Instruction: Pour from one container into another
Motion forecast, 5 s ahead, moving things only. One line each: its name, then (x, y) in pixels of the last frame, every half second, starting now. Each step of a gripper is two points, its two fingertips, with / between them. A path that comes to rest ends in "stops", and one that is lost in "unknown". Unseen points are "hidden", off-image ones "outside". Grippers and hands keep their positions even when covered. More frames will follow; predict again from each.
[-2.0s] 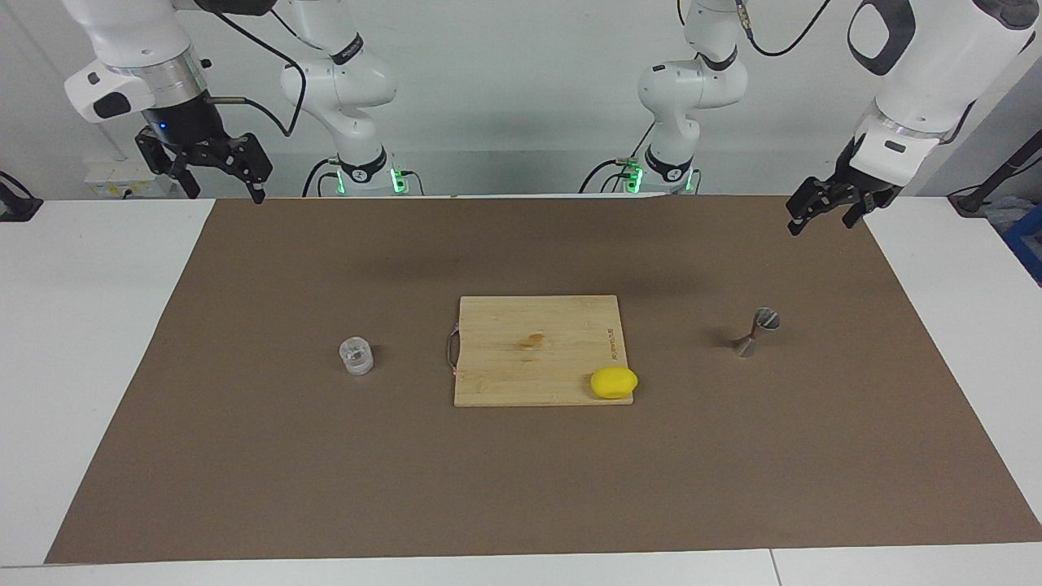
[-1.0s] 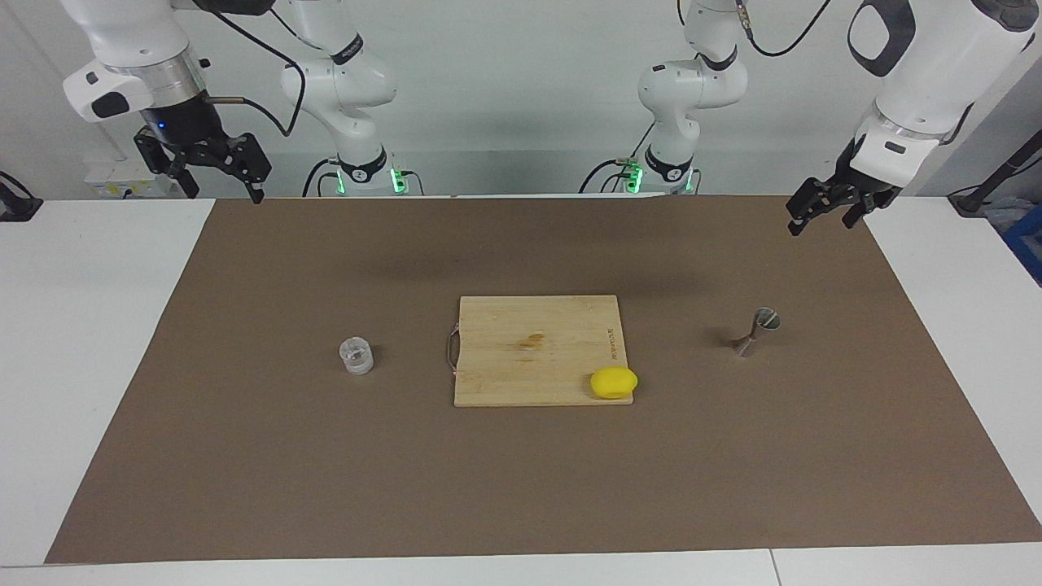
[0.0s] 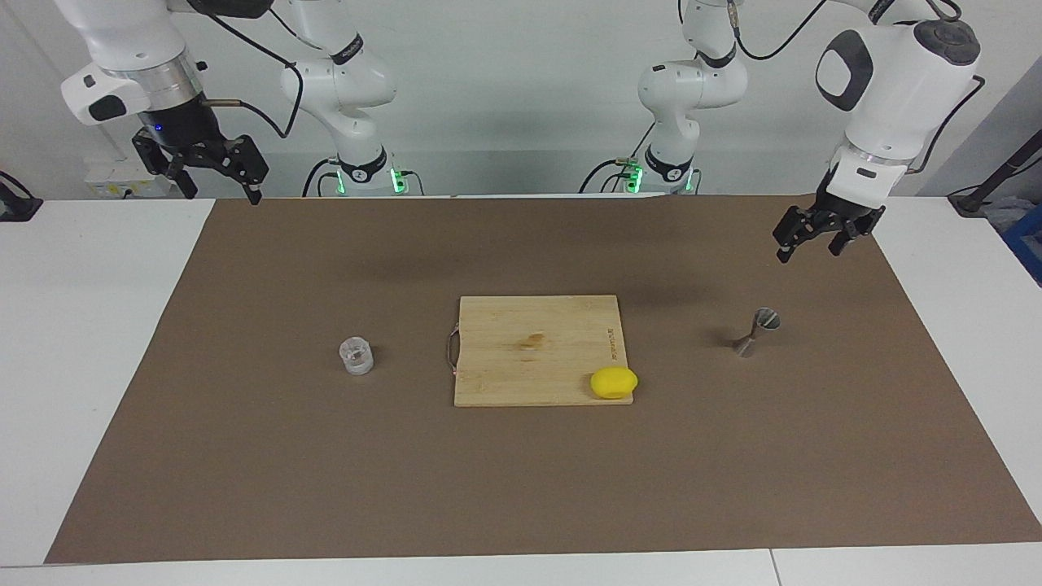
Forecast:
robot's left gripper: (785, 258)/(833, 251) (756, 276)/(801, 271) (730, 277)/(777, 274) (731, 277)/(778, 274) (752, 272)/(796, 287) (783, 277)/(820, 312) (778, 281)/(801, 325) (771, 286)/(791, 330) (762, 300)/(784, 342) stops
robot's right gripper: (194, 195)/(254, 200) (186, 215)/(236, 221) (228, 273)/(267, 288) (264, 314)/(276, 345) (301, 334)/(290, 378) (324, 333)/(312, 377) (345, 336)/(332, 379) (362, 342)/(348, 384) (364, 340)/(351, 382) stops

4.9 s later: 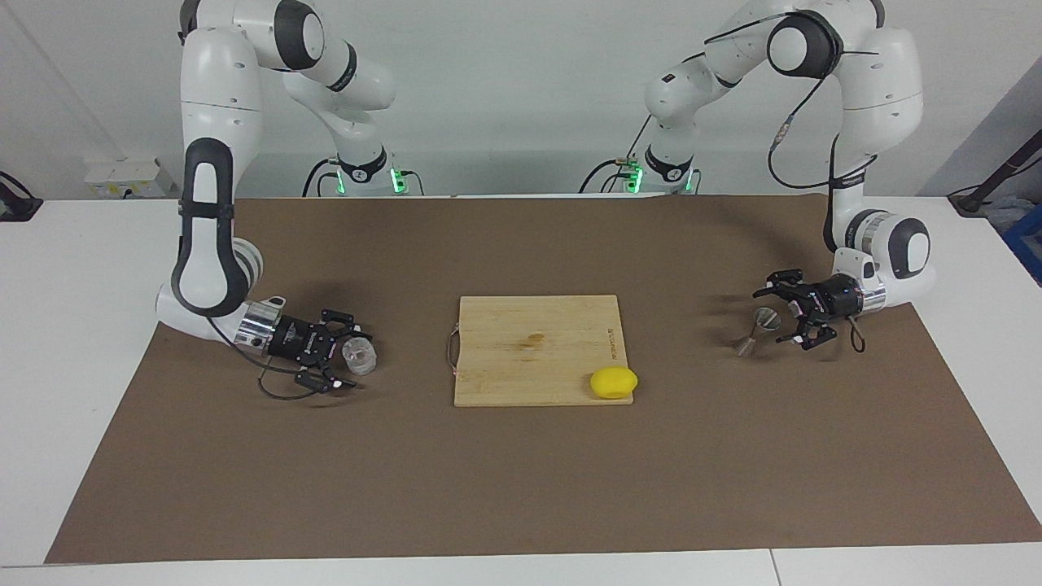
small clear glass: (358, 355) (358, 357) (363, 352) (370, 339) (367, 339) (375, 345) (378, 342) (385, 335) (391, 330) (391, 327) (395, 323)
metal jigger: (755, 332) (755, 332) (755, 332) (755, 332) (755, 332) (754, 331) (755, 331) (749, 329) (722, 322) (673, 311) (624, 305)
robot's left gripper: (757, 297)/(779, 339) (755, 298)/(778, 339) (751, 299)/(775, 338) (747, 299)/(769, 338) (748, 300)/(770, 337) (748, 301)/(766, 333) (750, 307)/(762, 329) (752, 308)/(763, 330) (720, 302)/(728, 326) (675, 282)/(681, 306) (612, 282)/(619, 306)
robot's right gripper: (372, 342)/(358, 383) (374, 348)/(363, 379) (377, 348)/(371, 370) (385, 330)/(384, 352) (382, 332)/(379, 356) (392, 341)/(390, 364) (392, 338)/(390, 361) (398, 329)/(396, 352) (406, 326)/(404, 350) (405, 323)/(402, 347) (409, 317)/(406, 341)

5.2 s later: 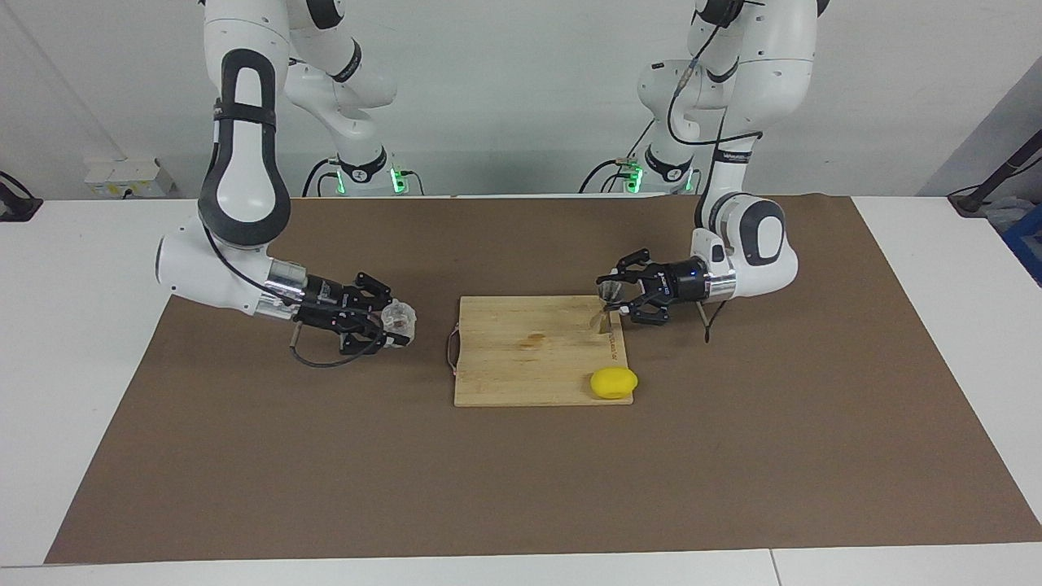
small clear glass: (399, 321) (405, 319) (411, 321) (418, 322) (421, 322) (433, 318) (462, 309) (475, 302) (483, 299) (491, 297) (493, 299)
metal jigger: (607, 306) (551, 315) (526, 320) (518, 324) stops
robot's left gripper: (589, 285)/(596, 309) (547, 296)/(557, 320) (509, 298)/(520, 320) (501, 309)/(512, 330) (501, 309)/(513, 332) (507, 303)/(528, 343) (540, 303)/(560, 342) (568, 297)/(588, 336) (632, 283)/(651, 321) (697, 263)/(714, 300) (758, 250)/(774, 288)
robot's right gripper: (413, 315)/(411, 339) (417, 313)/(415, 337) (425, 316)/(423, 340) (429, 318)/(426, 343) (433, 318)/(430, 342) (439, 316)/(437, 340) (470, 304)/(471, 327) (479, 301)/(480, 325) (484, 297)/(485, 321) stops

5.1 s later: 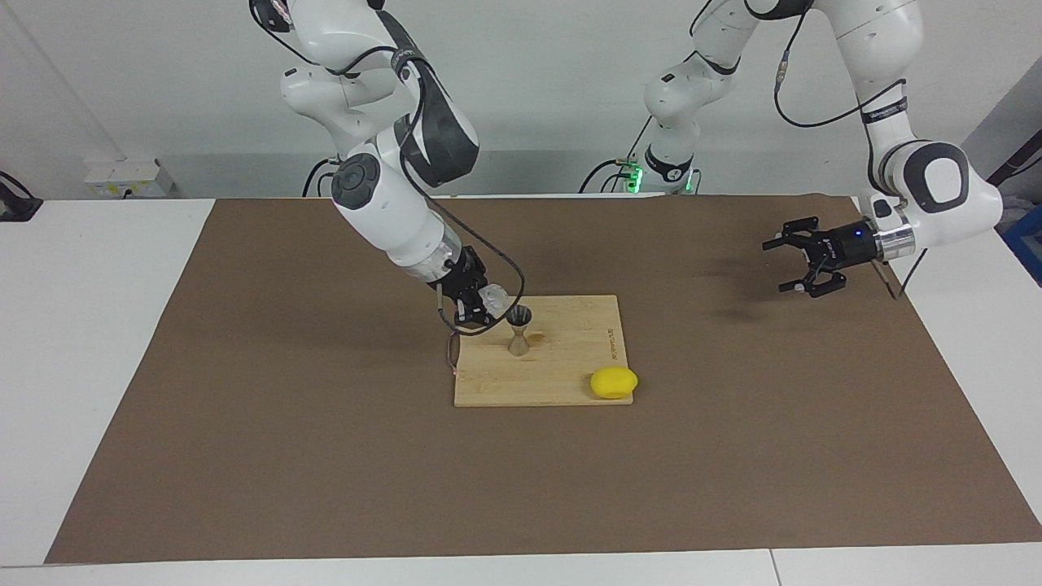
robot's left gripper: (764, 249)/(780, 288) (800, 241)/(816, 280) (806, 216)/(825, 257) (766, 185)/(797, 226) (730, 166)/(771, 197) (717, 160)/(766, 174) (730, 166)/(781, 168) (760, 151)/(812, 149) (768, 160)/(820, 157) (775, 203)/(827, 201) (773, 225)/(824, 222)

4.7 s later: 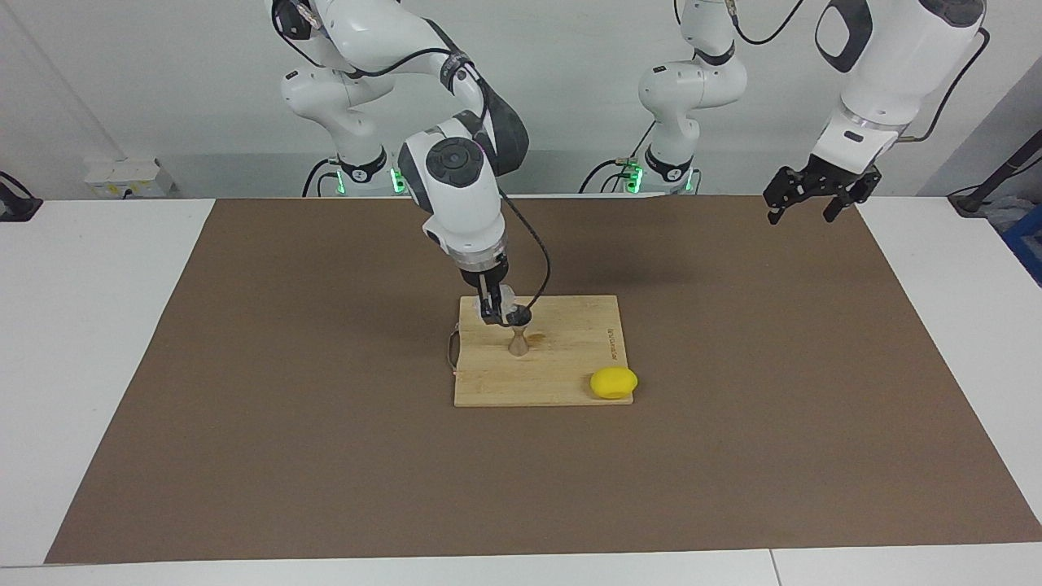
small clear glass: (503, 301) (508, 300) (506, 300) (448, 316) (400, 329) (381, 339) (362, 347) (354, 349) stops
robot's left gripper: (775, 221)/(826, 219) (772, 225)/(823, 222) (773, 225)/(823, 223) (764, 225)/(815, 223) (757, 228)/(809, 226) (759, 233)/(810, 232) (759, 233)/(810, 231) (760, 235)/(811, 233) (759, 241)/(810, 239) (758, 231)/(808, 229) (767, 206)/(819, 204)
robot's right gripper: (495, 298)/(497, 321) (501, 297)/(502, 319) (503, 297)/(504, 320) (461, 316)/(461, 341) (404, 327)/(400, 350) (398, 336)/(396, 356) (376, 343)/(371, 363) stops

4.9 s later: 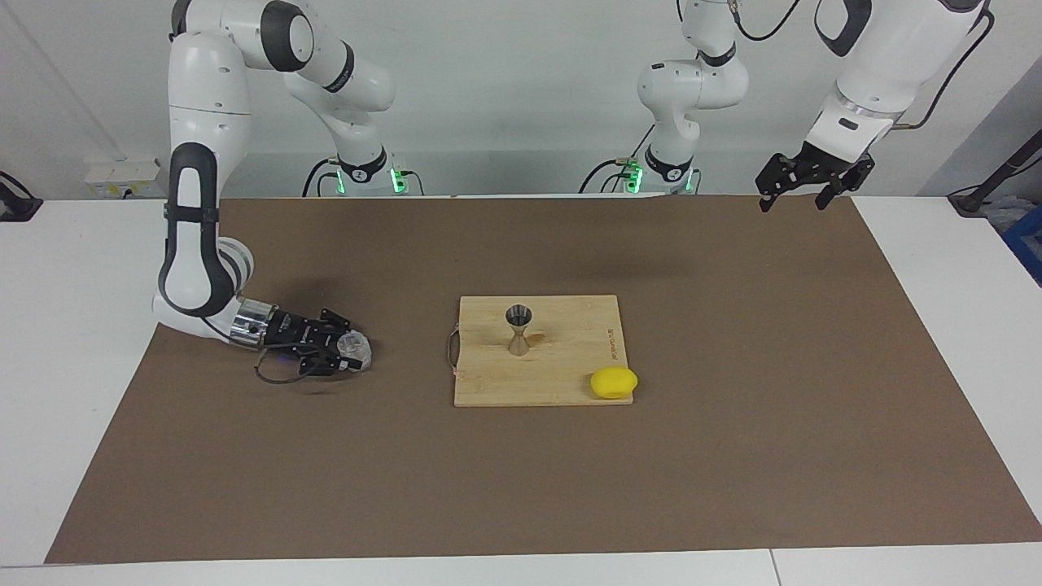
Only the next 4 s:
robot's right gripper: (369, 345)/(364, 365) (369, 336)/(362, 367) (366, 325)/(360, 361) (333, 294)/(335, 328) (292, 282)/(312, 309) (260, 267)/(305, 283) (232, 205)/(288, 211) (224, 200)/(282, 205) (202, 193)/(261, 198)

